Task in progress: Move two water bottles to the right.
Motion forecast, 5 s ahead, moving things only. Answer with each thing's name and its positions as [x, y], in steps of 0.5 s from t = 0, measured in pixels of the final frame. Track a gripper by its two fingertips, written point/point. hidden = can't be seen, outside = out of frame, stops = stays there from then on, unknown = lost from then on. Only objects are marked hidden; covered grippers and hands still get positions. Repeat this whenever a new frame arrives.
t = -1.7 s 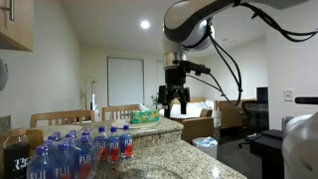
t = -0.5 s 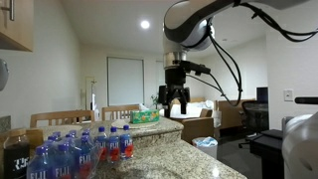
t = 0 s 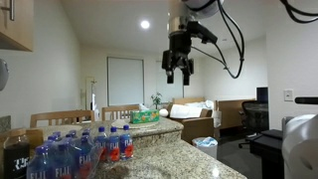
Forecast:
gripper: [186, 86]/[171, 84] [195, 42]/[181, 34] [196, 44]/[181, 36] [185, 54]/[171, 46] [170, 65]/[155, 60] [170, 63]/[155, 58] [157, 71]/[142, 67] [135, 91]/[118, 90] [131, 103]/[115, 104] [134, 107]/[118, 108] [134, 108]/[118, 109]

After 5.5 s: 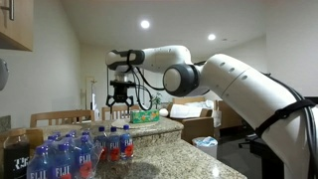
Fiji water bottle: [126, 143] [126, 143] [126, 143] [126, 143] [126, 143] [126, 143] [128, 143] [127, 143] [130, 142] [137, 139] [144, 135]
gripper: [128, 114]/[112, 114] [130, 122]/[115, 123] [131, 124]/[116, 125] [132, 127]/[117, 128] [132, 127]/[117, 127] [134, 130]/[120, 131] [132, 132]/[124, 133] [131, 133]/[124, 133] [132, 130]/[125, 131] [139, 127]/[132, 128] [146, 124]/[140, 125]

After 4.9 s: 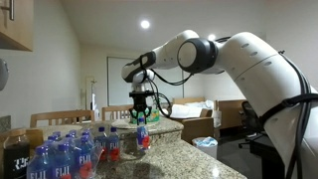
Fiji water bottle: [143, 136] [152, 133] [157, 132] [160, 133] [162, 134] [162, 134] [160, 135] [158, 135] [157, 136] [158, 137] [163, 136]
gripper: [145, 124]/[139, 125] [154, 122]/[148, 123] [159, 122]/[153, 122] [164, 122]/[159, 123] [165, 123]/[160, 124] [165, 124]/[160, 124] [163, 124]/[157, 124] [161, 124]/[156, 125] [161, 127]/[155, 127] [160, 127]/[154, 128] [165, 127]/[160, 127]

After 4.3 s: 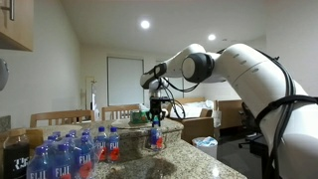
Fiji water bottle: [156, 137] [161, 136] [166, 136] [171, 135] stops
gripper: [159, 127]/[154, 127] [161, 127]/[155, 128] [171, 127]/[165, 127] [174, 125]/[168, 126] [176, 124]/[170, 125] [176, 125]/[171, 126] [176, 126]/[170, 126] [177, 124]/[168, 125] [179, 123]/[167, 124] [176, 118]/[164, 119] [165, 114]/[153, 115]

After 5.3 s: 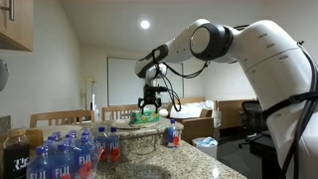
gripper: [156, 114]/[143, 115] [143, 116]/[129, 117] [141, 117]/[126, 118] [131, 114]/[116, 115] [126, 119]/[111, 122] [123, 123]/[109, 126] [120, 125]/[106, 129] [120, 129]/[108, 133] [119, 130]/[114, 132] [121, 131]/[116, 132] [122, 127]/[117, 128]

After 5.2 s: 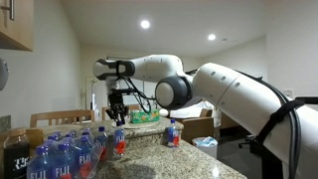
Fiji water bottle: [119, 140] [129, 138] [137, 137] [139, 138] [142, 139] [146, 139] [153, 139] [157, 138] stops
gripper: [124, 125]/[119, 126] [133, 123]/[128, 124] [140, 122]/[136, 124] [146, 124]/[143, 126] [148, 123]/[145, 125] [147, 124]/[144, 126] [158, 122]/[156, 123] [166, 119]/[165, 120] [171, 118]/[170, 119] stops

